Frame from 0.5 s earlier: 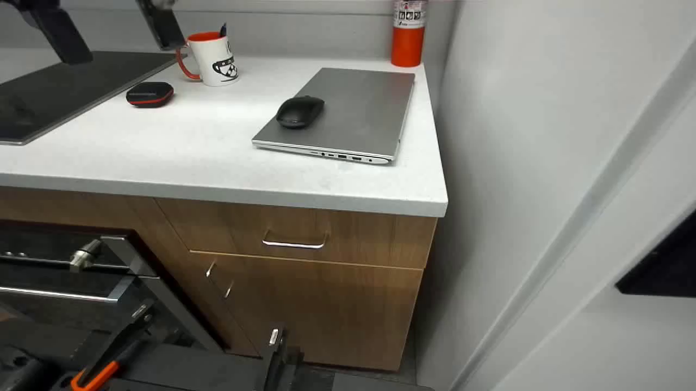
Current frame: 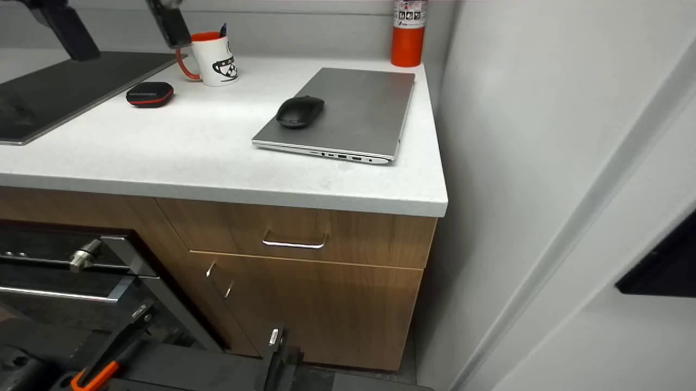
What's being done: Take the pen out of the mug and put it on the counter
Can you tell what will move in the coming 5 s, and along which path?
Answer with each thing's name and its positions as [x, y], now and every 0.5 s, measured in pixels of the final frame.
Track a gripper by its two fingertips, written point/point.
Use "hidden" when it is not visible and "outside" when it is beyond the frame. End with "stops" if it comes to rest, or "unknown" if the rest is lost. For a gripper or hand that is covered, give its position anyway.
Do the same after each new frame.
black two-finger gripper: [87, 58]/[181, 45] [101, 40]/[189, 36] [116, 23]/[198, 27] [127, 14]/[203, 24] [137, 7]/[208, 21] [147, 0]/[213, 19] [159, 3]/[217, 23] [177, 4]/[230, 22] [190, 14]/[238, 31] [202, 23]/[245, 39] [207, 26]/[228, 34]

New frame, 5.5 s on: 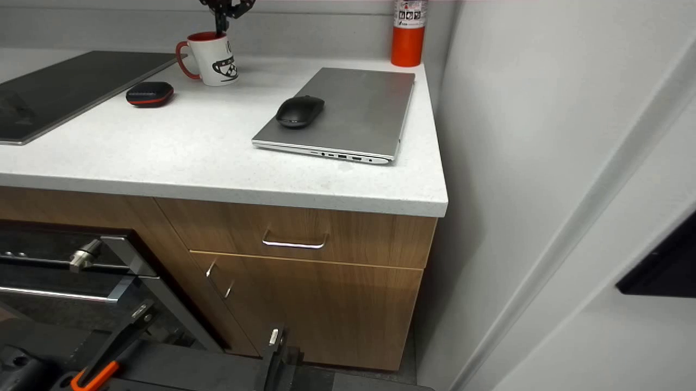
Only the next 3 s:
black pen: [217, 51] [216, 40] [216, 26] [225, 24] [232, 39] [239, 70] [246, 100]
black two-finger gripper: [219, 30]/[224, 33] [217, 18]/[223, 20] [216, 3]/[221, 5] [222, 1]/[228, 3] [229, 17]/[236, 20] [236, 50]/[247, 53] [244, 83]/[258, 87]

